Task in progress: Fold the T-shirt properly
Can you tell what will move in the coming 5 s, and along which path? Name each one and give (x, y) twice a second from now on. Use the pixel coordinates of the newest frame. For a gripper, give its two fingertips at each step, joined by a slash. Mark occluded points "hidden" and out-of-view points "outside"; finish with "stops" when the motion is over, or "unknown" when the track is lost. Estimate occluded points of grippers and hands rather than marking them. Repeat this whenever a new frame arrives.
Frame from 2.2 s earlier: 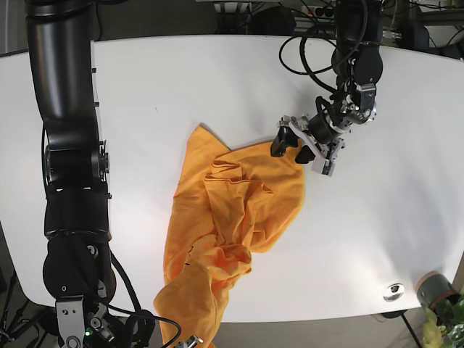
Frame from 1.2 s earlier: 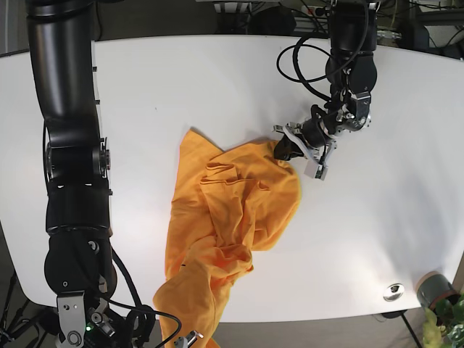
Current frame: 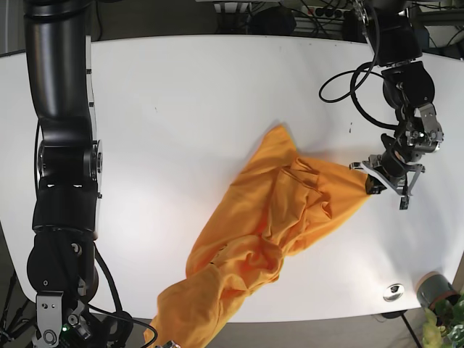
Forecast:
orange T-shirt: (255, 238) (252, 244) (266, 257) (279, 270) (267, 270) (268, 273) (291, 289) (279, 260) (267, 232) (258, 206) (267, 187)
robot's left gripper: (372, 197)/(371, 197) (408, 245)/(407, 245) (446, 281)/(445, 281) outside outside outside outside outside (463, 221)/(463, 221) (454, 185)/(453, 185) (450, 148)/(450, 148)
robot's right gripper: outside outside outside outside outside outside outside outside (88, 291)/(87, 292) (93, 231)/(92, 232) (93, 186)/(92, 186)

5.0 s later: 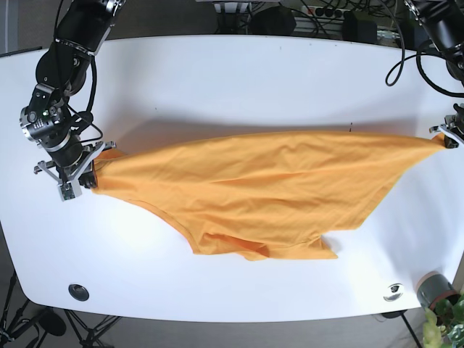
orange T-shirt: (267, 187) (258, 167) (251, 153) (250, 152) (250, 152) (249, 152) (248, 152) (247, 152) stops
robot's left gripper: (450, 148)/(450, 148) (443, 123)/(443, 123) (440, 119)/(439, 119) (434, 118)/(433, 118) stops
robot's right gripper: (93, 186)/(92, 186) (83, 145)/(81, 145) (79, 125)/(64, 126) (105, 159)/(66, 166) (151, 197)/(113, 212) (186, 225)/(153, 241) (214, 219)/(183, 231) (214, 205)/(185, 222) (180, 220)/(149, 227) (208, 215)/(177, 222) (202, 214)/(189, 218)

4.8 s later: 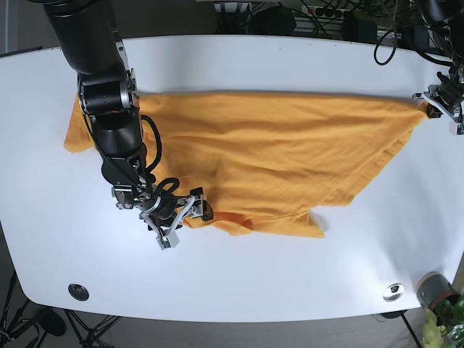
orange T-shirt: (246, 152) (240, 155) (232, 164) (225, 209) (235, 259) (254, 295) (268, 300) (265, 266) (260, 218) (253, 205) (246, 192)
robot's left gripper: (433, 118)/(432, 118) (435, 128)/(435, 128) (432, 153)/(432, 153) (439, 209)/(438, 209) (456, 283)/(455, 283) outside outside outside (447, 209)/(446, 209) (433, 164)/(432, 164) (429, 121)/(428, 121)
robot's right gripper: (208, 215)/(181, 222) (192, 215)/(191, 215) (175, 242)/(174, 243) (145, 304)/(144, 304) outside outside outside (107, 299)/(106, 300) (110, 236)/(109, 237) (114, 181)/(113, 182) (115, 151)/(114, 151)

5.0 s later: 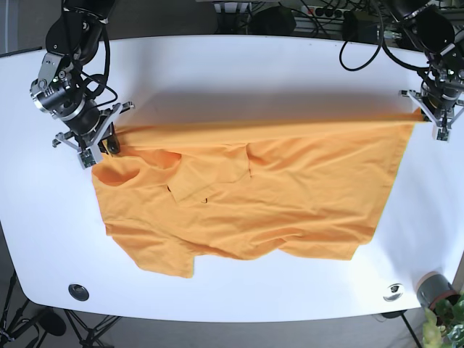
orange T-shirt: (246, 192) (248, 175) (249, 154) (249, 146) (249, 145) stops
robot's left gripper: (429, 121)/(428, 121) (423, 91)/(422, 91) (420, 68)/(419, 68) (426, 67)/(416, 65) (428, 96)/(408, 91) (430, 118)/(410, 113) (425, 157)/(404, 151) (424, 164)/(404, 159) (421, 164)/(401, 159) (421, 184)/(401, 181) (427, 193)/(407, 195)
robot's right gripper: (115, 151)/(114, 151) (114, 117)/(113, 117) (111, 95)/(108, 96) (118, 89)/(93, 95) (123, 109)/(84, 117) (120, 127)/(81, 135) (114, 165)/(78, 168) (103, 183)/(72, 180) (113, 176)/(85, 170) (124, 171)/(103, 168) (114, 166)/(111, 166)

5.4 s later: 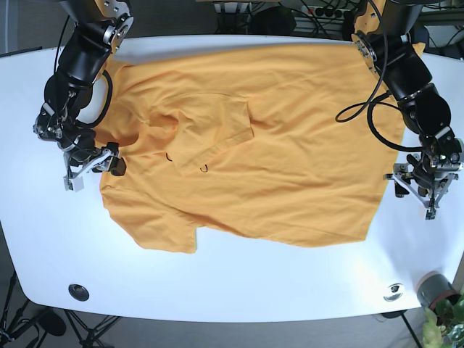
robot's left gripper: (420, 196)/(400, 196) (425, 195)/(405, 195) (423, 193)/(404, 193) (424, 193)/(404, 193) (423, 187)/(403, 187) (423, 188)/(404, 188) (424, 200)/(405, 200) (410, 221)/(382, 224) (388, 214)/(363, 220) (367, 216)/(342, 219) (354, 214)/(350, 214)
robot's right gripper: (121, 170)/(103, 166) (123, 158)/(106, 154) (102, 149)/(86, 143) (121, 153)/(105, 147) (119, 165)/(103, 159) (124, 170)/(109, 163) (119, 162)/(117, 161) (114, 162)/(114, 162) stops

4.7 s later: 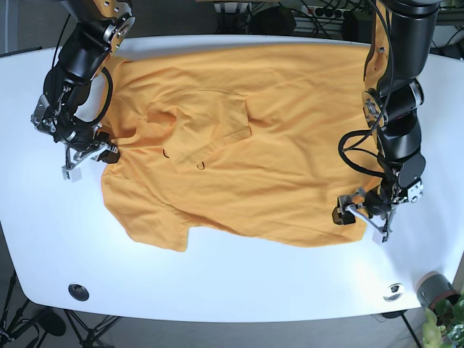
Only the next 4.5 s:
orange T-shirt: (251, 143) (251, 142) (260, 165) (266, 196) (261, 268) (232, 308) (237, 272) (238, 238) (240, 211) (245, 191)
robot's left gripper: (363, 216)/(338, 220) (353, 212)/(353, 212) (379, 229)/(379, 229) (386, 271)/(385, 271) (405, 329)/(405, 329) outside (420, 322)/(419, 322) (408, 244)/(407, 244) (401, 184)/(400, 184) (401, 149)/(400, 149)
robot's right gripper: (115, 159)/(115, 159) (115, 160)/(114, 160) (108, 187)/(107, 187) (91, 244)/(90, 244) (69, 323)/(69, 323) outside (64, 328)/(63, 329) (74, 245)/(73, 245) (82, 174)/(81, 175) (93, 132)/(93, 132)

